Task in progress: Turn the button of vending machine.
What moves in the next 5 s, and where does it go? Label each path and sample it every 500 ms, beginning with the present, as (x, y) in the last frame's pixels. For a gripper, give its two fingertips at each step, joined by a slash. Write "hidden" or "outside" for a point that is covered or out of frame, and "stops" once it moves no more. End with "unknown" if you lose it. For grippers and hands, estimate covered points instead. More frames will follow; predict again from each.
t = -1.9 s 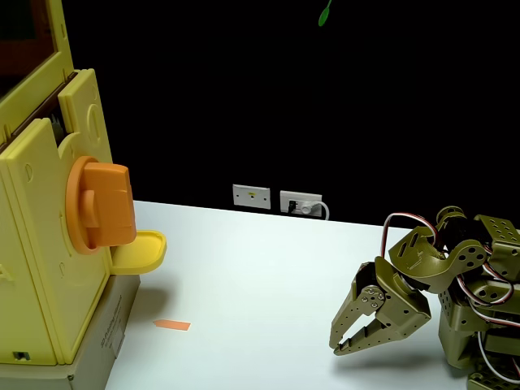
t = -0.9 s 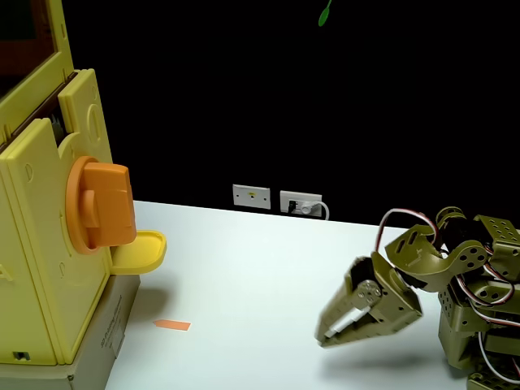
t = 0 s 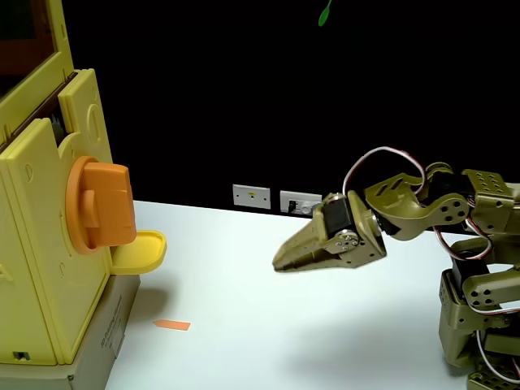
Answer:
gripper: (273, 265)/(273, 265) (233, 248)/(232, 247) (212, 249)/(204, 259) (180, 200)/(169, 210) (159, 199)/(143, 212) (145, 191)/(122, 203) (119, 197)/(100, 209) (114, 200)/(105, 207) (113, 204)/(110, 206) (114, 213)/(112, 207) (111, 206)/(114, 198)

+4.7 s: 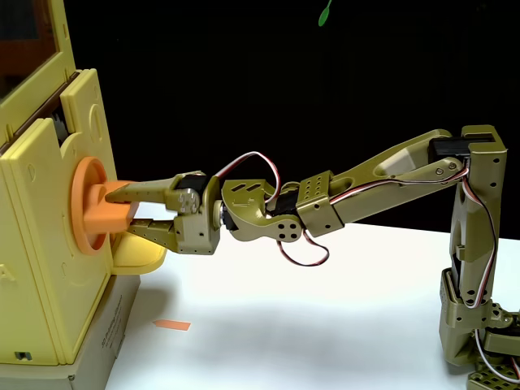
gripper: (114, 219)/(113, 209) (110, 198)/(114, 194) (111, 195)/(114, 192) (130, 210)/(139, 192) (203, 211)/(200, 154) (168, 206)/(147, 222) (133, 194)/(114, 206) (118, 192)/(101, 203) (119, 190)/(115, 193) (119, 191)/(115, 193) (121, 194)/(120, 187)

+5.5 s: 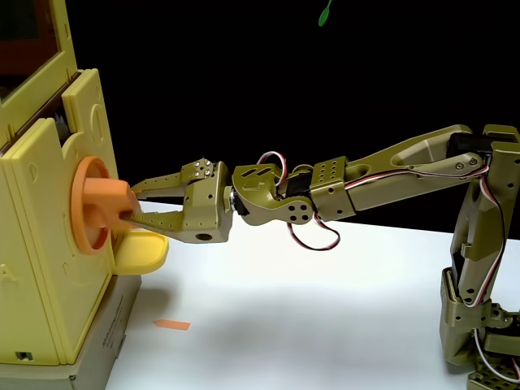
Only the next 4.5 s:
clear capsule ball with pink toy: hidden (136, 228) (147, 226) stops
gripper: (127, 198)/(129, 190) (127, 193)/(131, 190) (128, 195)/(132, 192) (168, 191)/(170, 188) (216, 194)/(217, 190) (252, 216)/(252, 208) (301, 272)/(301, 271) (332, 297)/(331, 297) (338, 333)/(337, 332) (340, 345)/(339, 344)

